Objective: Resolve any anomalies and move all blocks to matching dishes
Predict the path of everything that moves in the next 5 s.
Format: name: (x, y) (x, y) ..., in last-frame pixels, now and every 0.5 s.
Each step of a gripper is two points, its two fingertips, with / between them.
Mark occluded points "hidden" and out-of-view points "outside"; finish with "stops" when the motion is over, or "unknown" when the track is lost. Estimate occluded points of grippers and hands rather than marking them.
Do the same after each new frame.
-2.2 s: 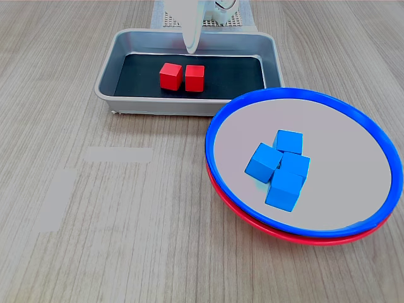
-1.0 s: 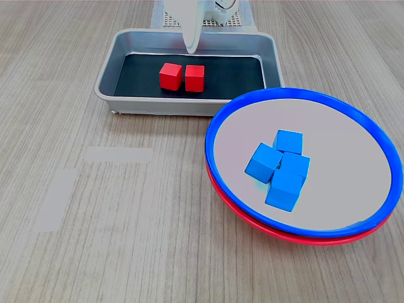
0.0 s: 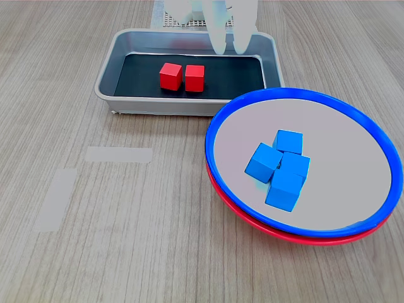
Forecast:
blue-rimmed dish: (304, 163) (304, 164) (304, 164) (305, 165) (306, 165) (307, 165) (312, 163) (316, 155) (297, 123) (164, 113) (80, 140)
blue block: (288, 145) (288, 145) (288, 145) (289, 145) (289, 145) (290, 144) (295, 141) (295, 134) (285, 111) (186, 109) (116, 138)
blue block: (264, 163) (264, 163) (264, 163) (265, 163) (265, 163) (266, 163) (272, 161) (275, 155) (267, 137) (155, 133) (81, 156)
blue block: (294, 169) (294, 169) (294, 169) (294, 170) (295, 170) (297, 170) (303, 168) (306, 161) (302, 139) (191, 140) (114, 168)
blue block: (284, 190) (284, 190) (284, 191) (285, 191) (285, 192) (287, 192) (294, 192) (300, 185) (299, 166) (174, 164) (91, 187)
white robot gripper: (220, 54)/(240, 53) (245, 89)/(273, 100) (251, 103)/(282, 119) (248, 102)/(279, 118) (247, 99)/(280, 113) (250, 99)/(284, 112) (250, 109)/(280, 122) (249, 103)/(259, 117) (231, 72)/(236, 85) (146, 57)/(140, 68) (81, 85)/(73, 96)

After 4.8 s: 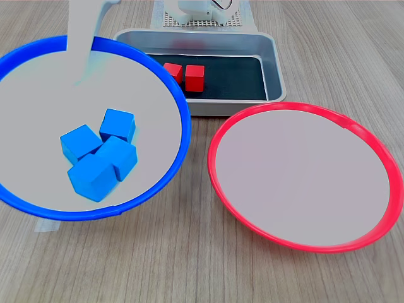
blue-rimmed dish: (81, 128) (78, 158) (105, 171) (109, 173) (107, 172) stops
red block: (171, 76) (171, 76) (171, 76) (171, 76) (171, 76) (171, 76) (173, 75) (172, 72) (223, 73) (323, 175) (313, 179)
blue block: (117, 127) (114, 154) (139, 165) stops
blue block: (81, 146) (80, 171) (110, 183) stops
blue block: (116, 158) (111, 183) (140, 193) (145, 194) (143, 192) stops
blue block: (92, 177) (90, 201) (121, 213) (126, 213) (123, 211) stops
white robot gripper: (80, 73)/(72, 85) (83, 102)/(74, 113) (106, 107)/(99, 122) (133, 91)/(128, 103) (159, 69)/(157, 76) (170, 57)/(167, 67) (173, 65)/(172, 80) (172, 68)/(170, 83) (219, 68)/(229, 82) (287, 129)/(333, 144) (221, 95)/(262, 104)

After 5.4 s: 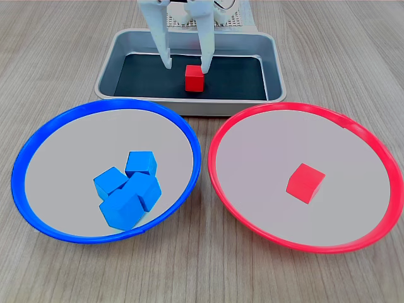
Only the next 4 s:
red block: (306, 183) (306, 183) (306, 183) (306, 183) (301, 188) (294, 195) stops
red block: (194, 78) (194, 78) (199, 60) (249, 88) (308, 153) (299, 171) stops
white robot gripper: (169, 68)/(205, 73) (176, 77)/(211, 79) (186, 61)/(214, 65) (233, 85)/(264, 90) (290, 125)/(334, 129) (233, 56)/(236, 59) (210, 49)/(210, 45) (199, 51)/(197, 45) (198, 53)/(196, 49)

